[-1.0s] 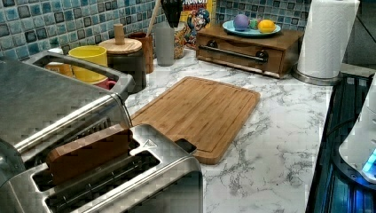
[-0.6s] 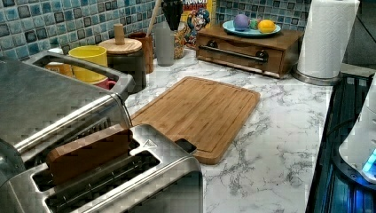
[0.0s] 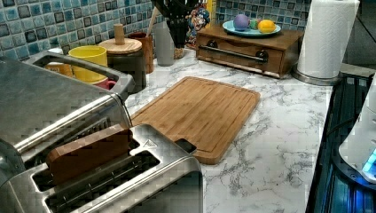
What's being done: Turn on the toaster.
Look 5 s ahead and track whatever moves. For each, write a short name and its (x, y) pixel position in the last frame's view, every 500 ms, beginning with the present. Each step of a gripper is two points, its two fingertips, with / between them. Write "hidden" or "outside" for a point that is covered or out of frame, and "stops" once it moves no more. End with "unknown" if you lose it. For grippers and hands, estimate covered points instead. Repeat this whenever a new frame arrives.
brown toast slice: (91, 161) (91, 161) (91, 161) (91, 161) (91, 161) (91, 161) (91, 161) (91, 163) (92, 165) (93, 176) (94, 181)
black robot gripper: (177, 48)/(182, 48) (180, 57)/(184, 56) (180, 61)/(185, 60) (185, 78)/(191, 78) (194, 97)/(200, 96) (174, 119)/(180, 119) (180, 145)/(186, 144) (179, 146)/(184, 145) (176, 148)/(182, 147) (176, 159)/(182, 158) (175, 165)/(181, 165)

